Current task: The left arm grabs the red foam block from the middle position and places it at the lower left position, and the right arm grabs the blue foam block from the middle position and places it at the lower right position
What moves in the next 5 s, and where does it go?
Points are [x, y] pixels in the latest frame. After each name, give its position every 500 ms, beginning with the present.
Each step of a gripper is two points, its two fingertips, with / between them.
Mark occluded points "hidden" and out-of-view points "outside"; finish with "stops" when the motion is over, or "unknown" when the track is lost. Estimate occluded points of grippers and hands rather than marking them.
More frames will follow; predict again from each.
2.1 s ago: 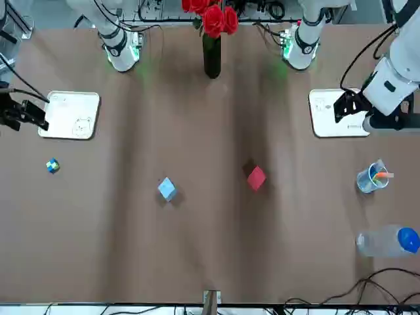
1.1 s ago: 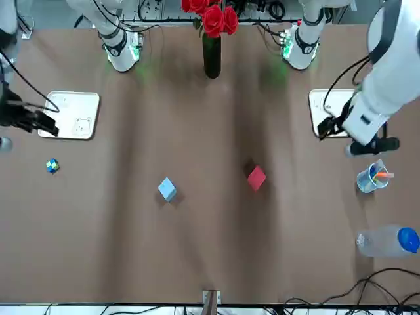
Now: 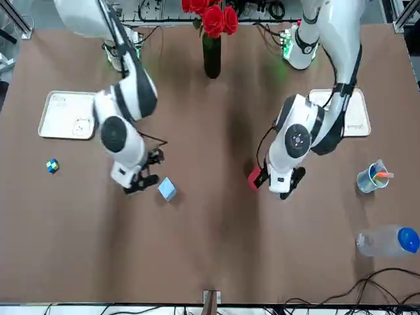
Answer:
red foam block: [257, 178] [257, 178] [257, 178] [268, 175] [295, 167] [347, 131] [363, 111] [362, 107] [357, 113] [351, 119] [350, 120]
blue foam block: [167, 189] [167, 189] [167, 189] [167, 189] [167, 189] [167, 189] [167, 189] [164, 190] [149, 196] [134, 202] [84, 192]
left gripper: [157, 179]/[163, 159] [168, 188]/[175, 169] [167, 192]/[173, 175] [165, 192]/[173, 178] [164, 192]/[175, 180] [163, 192]/[175, 182] [163, 192]/[175, 183] [161, 194]/[172, 184] [148, 201]/[157, 189] [135, 209]/[142, 195] [87, 197]/[91, 186]
right gripper: [256, 186]/[255, 172] [251, 188]/[254, 171] [252, 188]/[257, 172] [263, 185]/[269, 170] [291, 179]/[297, 163] [341, 140]/[348, 128] [358, 117]/[363, 109] [358, 112]/[363, 106] [359, 117]/[364, 113] [361, 122]/[364, 119] [363, 132]/[366, 126]

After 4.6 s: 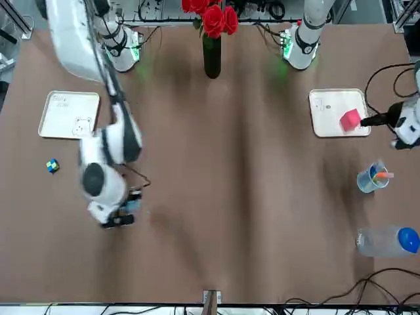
blue foam block: [131, 203] [72, 190] [45, 172] [38, 153] [30, 133] [35, 123] [47, 121] [56, 119] stops
left gripper: [132, 211]/[139, 196] [76, 193]/[80, 184] [49, 175]/[51, 167] [40, 155]/[43, 147] [31, 135]/[35, 127] [32, 126]/[39, 118] [40, 122]/[49, 115] [42, 122]/[54, 114] [21, 132]/[38, 122] [13, 140]/[30, 130] [27, 143]/[35, 136]
right gripper: [361, 123]/[364, 121] [363, 134]/[366, 127] [361, 133]/[363, 126] [356, 125]/[357, 118] [351, 117]/[352, 111] [349, 116]/[349, 111] [348, 121]/[348, 115] [348, 124]/[348, 118] [350, 124]/[350, 119] [352, 125]/[351, 119] [354, 126]/[354, 120]

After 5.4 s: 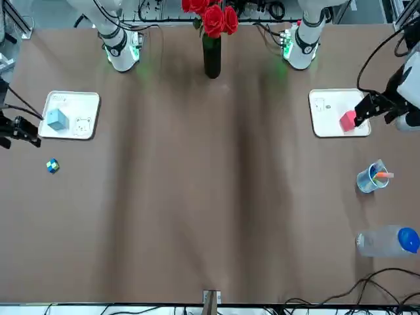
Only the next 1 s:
left gripper: [38, 146]/[40, 141] [33, 141]/[35, 135] [28, 135]/[30, 129]

